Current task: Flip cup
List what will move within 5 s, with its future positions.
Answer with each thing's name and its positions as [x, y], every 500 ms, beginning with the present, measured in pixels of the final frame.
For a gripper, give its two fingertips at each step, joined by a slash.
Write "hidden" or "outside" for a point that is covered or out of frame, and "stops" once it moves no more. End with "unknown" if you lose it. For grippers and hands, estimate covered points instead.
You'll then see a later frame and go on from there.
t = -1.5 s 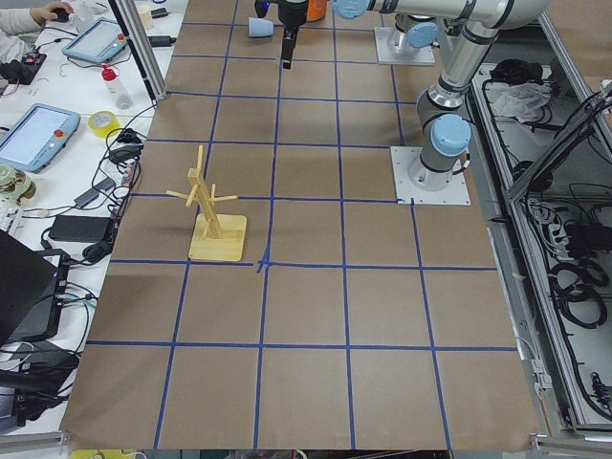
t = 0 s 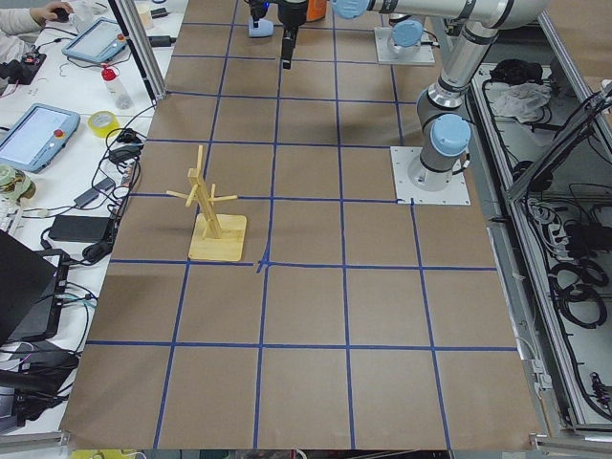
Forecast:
light blue cup: [261, 28] [260, 27] [258, 26] [256, 38] [256, 61] [263, 78] [269, 94] [271, 100] stops
robot's right gripper: [254, 27]/[251, 15] [256, 33]/[253, 22] [255, 32]/[252, 22] [253, 40]/[246, 30] [261, 72]/[249, 63] [275, 94]/[258, 86] [280, 100]/[261, 97] [279, 104]/[260, 103] [279, 106]/[259, 104] [279, 98]/[257, 96] [284, 58]/[261, 52]

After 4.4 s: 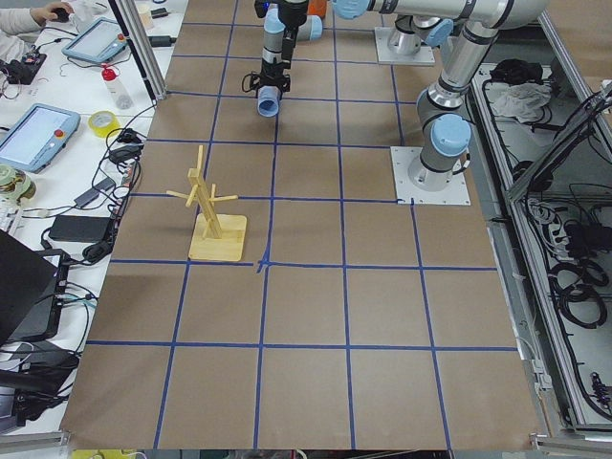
robot's left gripper: [287, 70]/[291, 50] [287, 69]/[291, 49] [288, 64]/[292, 42] [285, 81]/[287, 55] [273, 104]/[275, 79] [267, 111]/[265, 86] [272, 110]/[265, 87] [275, 104]/[269, 82] [267, 106]/[261, 84] [261, 99]/[259, 88] [258, 90]/[257, 88]
robot's right gripper: [279, 102]/[258, 100] [281, 69]/[258, 64] [298, 32]/[274, 24] [295, 13]/outside outside outside outside outside outside outside outside

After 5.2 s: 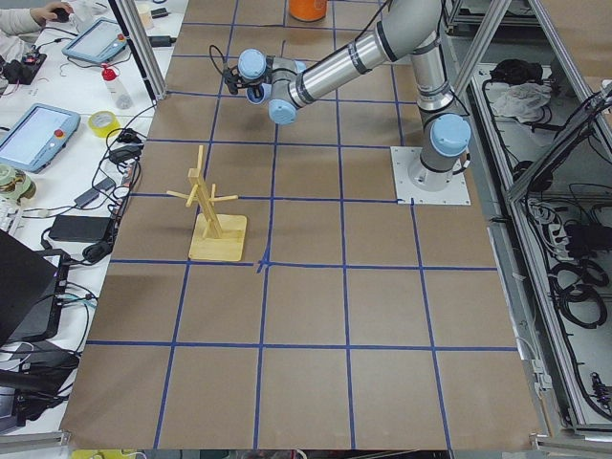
light blue cup: [258, 92] [244, 110] [231, 128] [227, 136] [223, 144] [220, 152] [224, 152] stops
robot's left gripper: [253, 85]/[253, 83] [243, 90]/[243, 88] [228, 119]/[228, 118] [222, 138]/[222, 136] [218, 140]/[219, 139] [220, 142]/[221, 141] [223, 144]/[224, 143] [220, 146]/[225, 137] [228, 134]/[235, 116] [261, 98]/[264, 79] [290, 67]/[291, 47]

